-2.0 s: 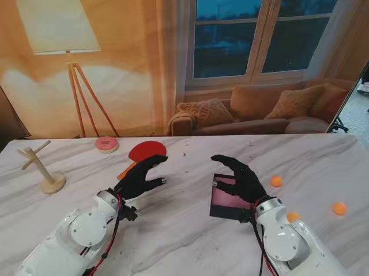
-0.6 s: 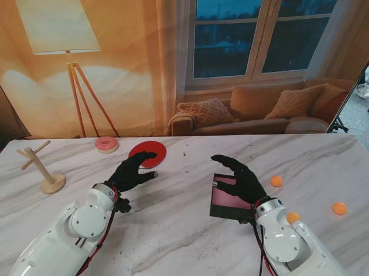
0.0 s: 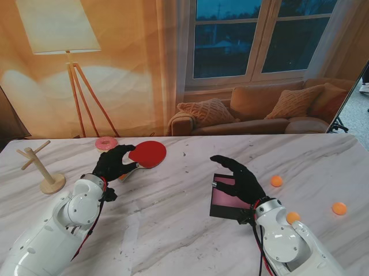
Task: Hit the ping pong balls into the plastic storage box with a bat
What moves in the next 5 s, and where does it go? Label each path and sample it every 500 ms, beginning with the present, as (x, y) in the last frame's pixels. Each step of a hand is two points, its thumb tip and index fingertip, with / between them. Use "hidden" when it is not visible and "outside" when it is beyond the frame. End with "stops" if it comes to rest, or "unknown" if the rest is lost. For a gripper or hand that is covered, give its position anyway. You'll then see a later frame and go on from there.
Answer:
red ping pong bat: (145, 157) (145, 157) (145, 157) (145, 157) (145, 157) (146, 159) (146, 160) (145, 163) (143, 166) (141, 170) (135, 174)
left hand: (138, 165)/(135, 148) (131, 171)/(125, 155) (130, 174)/(122, 158) (130, 176)/(125, 164) (128, 178)/(125, 168) (126, 179)/(124, 169) (125, 178)/(124, 169) (121, 178)/(120, 169) (117, 176)/(116, 166) (112, 174)/(112, 164) (107, 173)/(107, 163)

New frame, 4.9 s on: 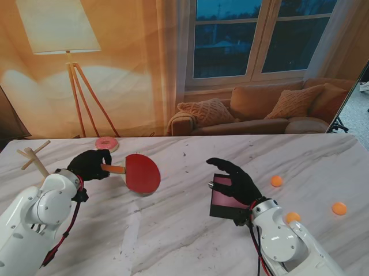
red ping pong bat: (138, 173) (125, 178) (123, 177) (125, 176) (128, 175) (131, 174) (132, 174) stops
left hand: (109, 174)/(108, 164) (100, 171)/(101, 162) (104, 166)/(106, 157) (112, 162)/(113, 155) (122, 159)/(122, 154) (130, 157)/(131, 151) (136, 155)/(138, 149) (139, 156)/(140, 150) (140, 160)/(142, 156) (141, 160)/(143, 157) (140, 163)/(140, 159)

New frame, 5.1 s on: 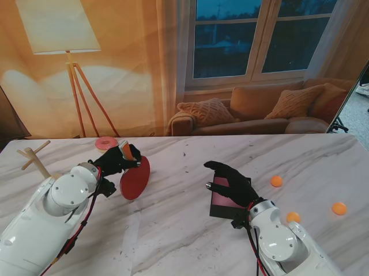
left hand: (140, 164)/(140, 160) (138, 164)/(138, 157) (137, 165)/(137, 156) (140, 166)/(142, 155) (141, 167)/(144, 154) (140, 167)/(145, 155) (140, 167)/(144, 156) (139, 166)/(144, 155) (137, 166)/(143, 154) (138, 168)/(145, 153) (136, 167)/(142, 162)

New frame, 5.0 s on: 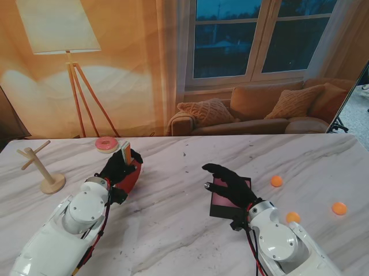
red ping pong bat: (127, 172) (126, 171) (123, 172) (123, 171) (129, 170) (142, 167) (155, 165) (161, 166) stops
left hand: (136, 167)/(142, 162) (136, 171)/(137, 161) (132, 171)/(132, 162) (131, 168)/(130, 161) (136, 165)/(134, 159) (147, 160)/(145, 153) (158, 157)/(156, 151) (164, 159)/(161, 153) stops
right hand: (205, 185)/(202, 167) (204, 186)/(202, 167) (204, 186)/(202, 168) (204, 186)/(202, 168) (205, 185)/(202, 167) (206, 183)/(203, 165) (211, 176)/(207, 160) (237, 162)/(234, 148) (269, 156)/(269, 144) (288, 164)/(288, 151) (285, 166)/(286, 151)

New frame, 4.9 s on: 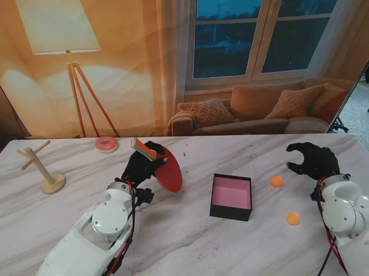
red ping pong bat: (163, 166) (160, 166) (157, 165) stops
left hand: (167, 159)/(164, 153) (163, 159)/(161, 153) (160, 158)/(158, 152) stops
right hand: (287, 164)/(287, 150) (280, 172)/(281, 158) (274, 179)/(276, 166) (268, 186)/(271, 173) (267, 186)/(268, 173) (269, 187)/(269, 174) (270, 188)/(270, 177) (270, 189)/(271, 179) stops

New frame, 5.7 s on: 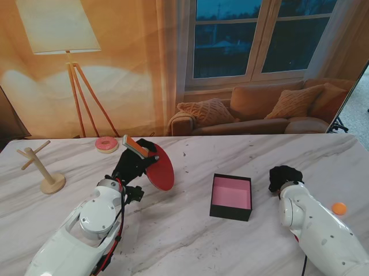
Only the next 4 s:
red ping pong bat: (155, 164) (156, 164) (156, 164) (156, 164) (157, 163) (165, 160) (178, 160) (181, 164) (179, 170)
orange ping pong ball: hidden hidden hidden hidden hidden (269, 153) (260, 150) (245, 146) (231, 136)
left hand: (159, 158)/(156, 152) (159, 158)/(156, 151) (159, 158)/(156, 151) (159, 158)/(156, 151) (160, 156)/(157, 150) (168, 153)/(166, 146) (181, 153)/(180, 146) (184, 157)/(183, 150) (181, 162)/(180, 156)
right hand: (269, 189)/(272, 181) (270, 190)/(273, 183) (271, 186)/(273, 178) (272, 178)/(272, 170) (270, 171)/(269, 164) (263, 162)/(263, 157) (252, 157)/(252, 152) (236, 153)/(236, 147) (222, 143)/(222, 138)

